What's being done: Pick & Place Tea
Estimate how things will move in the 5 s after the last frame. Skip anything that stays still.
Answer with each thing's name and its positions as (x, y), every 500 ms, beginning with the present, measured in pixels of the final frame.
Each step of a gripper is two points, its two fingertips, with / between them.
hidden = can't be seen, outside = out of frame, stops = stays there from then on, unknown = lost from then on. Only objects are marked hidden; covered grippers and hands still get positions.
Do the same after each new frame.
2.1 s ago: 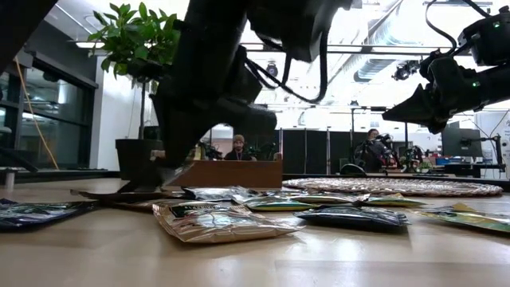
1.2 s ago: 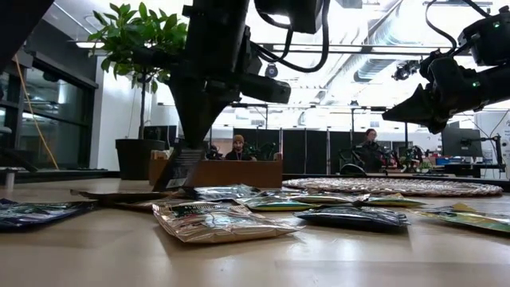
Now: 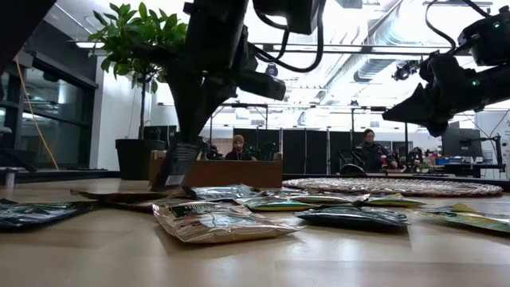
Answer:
black tea packet: (177, 165) (199, 148) (265, 146) (313, 139) (321, 123) (330, 118) (342, 111) (344, 112) (346, 111) (348, 114) (348, 121)
robot's left gripper: (189, 121)/(189, 121) (208, 113)/(208, 113) (278, 118)/(278, 118) (317, 103)/(317, 103) (316, 92)/(316, 92) (323, 87)/(323, 87) (333, 80)/(333, 80) (333, 80)/(333, 80) (335, 79)/(335, 79) (337, 77)/(337, 77) (324, 72)/(333, 65)
robot's right gripper: (383, 116)/(383, 117) (384, 103)/(384, 104) (381, 107)/(380, 108) (365, 109)/(365, 110) (337, 102)/(340, 100) (335, 104)/(339, 99) (334, 107)/(338, 99) (335, 105)/(337, 99) (335, 101)/(335, 101) (336, 106)/(336, 106) (339, 115)/(339, 115)

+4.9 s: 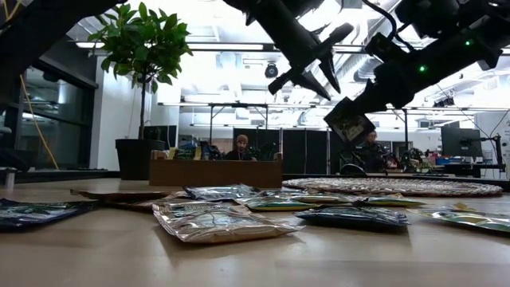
black tea packet: (350, 121) (333, 119) (316, 117) (298, 123) (279, 134) (260, 146) (258, 154) (258, 162) stops
robot's left gripper: (328, 79)/(337, 72) (297, 64)/(305, 60) (263, 62)/(271, 54) (212, 32)/(216, 20) (173, 40)/(175, 27) (165, 39)/(165, 25) (164, 38)/(164, 23) (164, 38)/(164, 23) (164, 37)/(163, 22) stops
robot's right gripper: (339, 114)/(339, 114) (333, 104)/(333, 104) (313, 104)/(313, 104) (265, 107)/(265, 107) (247, 118)/(247, 118) (251, 134)/(251, 134) (252, 141)/(253, 142) (253, 138)/(255, 141) (272, 120)/(274, 123) (337, 135)/(335, 139) (370, 149)/(360, 157)

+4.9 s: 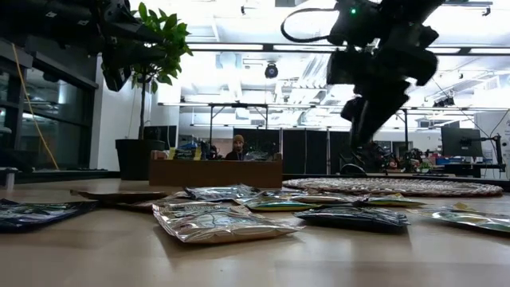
yellow-green tea packet: (390, 201) (390, 201) (390, 201) (386, 200) (381, 198) (372, 191) (343, 158) (298, 103) (275, 74) (272, 71) (270, 69)
robot's left gripper: (163, 34)/(161, 19) (163, 34)/(161, 18) (161, 36)/(160, 20) (160, 39)/(159, 24) (160, 40)/(158, 25) (160, 41)/(158, 25) (162, 46)/(163, 31) (185, 44)/(187, 28) (216, 35)/(218, 20) (242, 45)/(245, 32) (259, 37)/(262, 24)
robot's right gripper: (360, 144)/(353, 150) (387, 183)/(373, 186) (395, 211)/(381, 210) (397, 222)/(385, 218) (394, 221)/(390, 219) (380, 206)/(380, 206) (349, 158)/(349, 158) (295, 85)/(295, 85) (282, 69)/(282, 69) (278, 63)/(278, 63) (279, 65)/(279, 65)

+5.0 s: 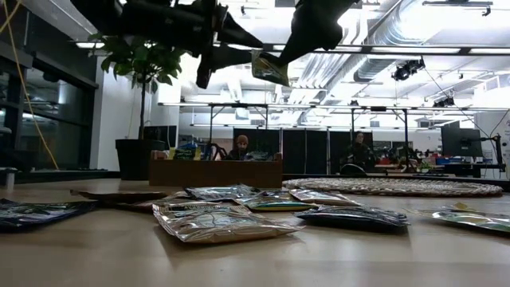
yellow-green tea packet: (270, 69) (268, 66) (265, 65) (264, 63) (246, 75) (217, 96) (200, 115) (185, 133) (186, 140) (180, 149) (178, 151)
robot's left gripper: (259, 37)/(262, 24) (260, 32)/(264, 19) (258, 38)/(262, 27) (261, 28)/(261, 28) (259, 38)/(259, 38) (226, 60)/(226, 60) (186, 88)/(186, 88) (186, 102)/(186, 102) (192, 109)/(192, 109) (185, 122)/(185, 122) (184, 121)/(184, 121)
robot's right gripper: (279, 65)/(279, 65) (277, 63)/(277, 63) (274, 60)/(274, 60) (273, 59)/(273, 59) (273, 61)/(275, 58) (299, 67)/(305, 65) (308, 73)/(313, 71) (304, 70)/(309, 69) stops

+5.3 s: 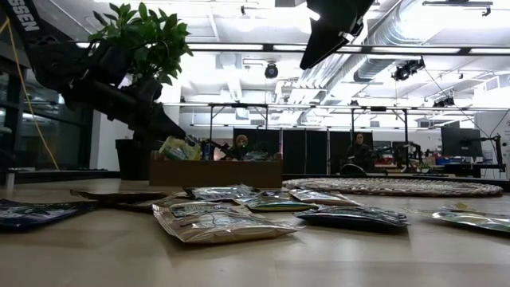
yellow-green tea packet: (178, 151) (180, 163) stops
robot's left gripper: (184, 121)/(184, 121) (184, 123)/(186, 118) (189, 114)/(191, 106) (199, 101)/(199, 89) (202, 76)/(203, 59) (217, 25)/(221, 2) (213, 20)/outside (217, 12)/outside (214, 19)/outside (210, 24)/outside (210, 24)/outside
robot's right gripper: (302, 69)/(308, 68) (302, 69)/(307, 68) (306, 72)/(311, 71) (342, 106)/(344, 105) (395, 136)/(387, 142) (465, 126)/(433, 140) (507, 166)/(459, 177) (499, 192)/(435, 199) (490, 237)/(434, 235) (494, 255)/(438, 239) (501, 269)/(448, 249)

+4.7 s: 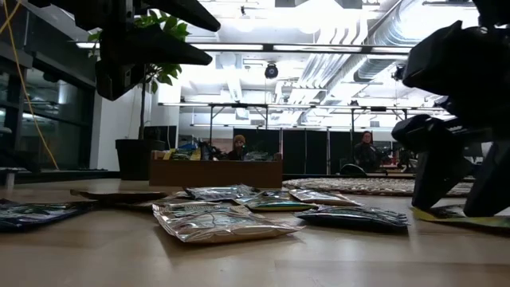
yellow-green tea packet: (469, 218) (462, 216) (454, 214) (442, 205) (429, 193) (353, 127) (310, 85) (304, 80) (299, 79) (292, 78) (287, 82)
robot's left gripper: (210, 24)/outside (210, 24)/outside (210, 24)/outside (210, 24)/outside (204, 37)/(212, 6) (223, 59)/(234, 35) (254, 75)/(263, 57) (275, 52)/(281, 35) (275, 56)/(281, 40) (277, 48)/(279, 44) (278, 46)/(278, 46)
robot's right gripper: (508, 266)/(446, 245) (494, 268)/(450, 251) (473, 260)/(453, 252) (449, 249)/(449, 248) (428, 212)/(428, 212) (335, 118)/(335, 118) (299, 77)/(299, 77) (300, 78)/(300, 78) (289, 73)/(289, 73) (283, 71)/(283, 71) (282, 71)/(282, 70)

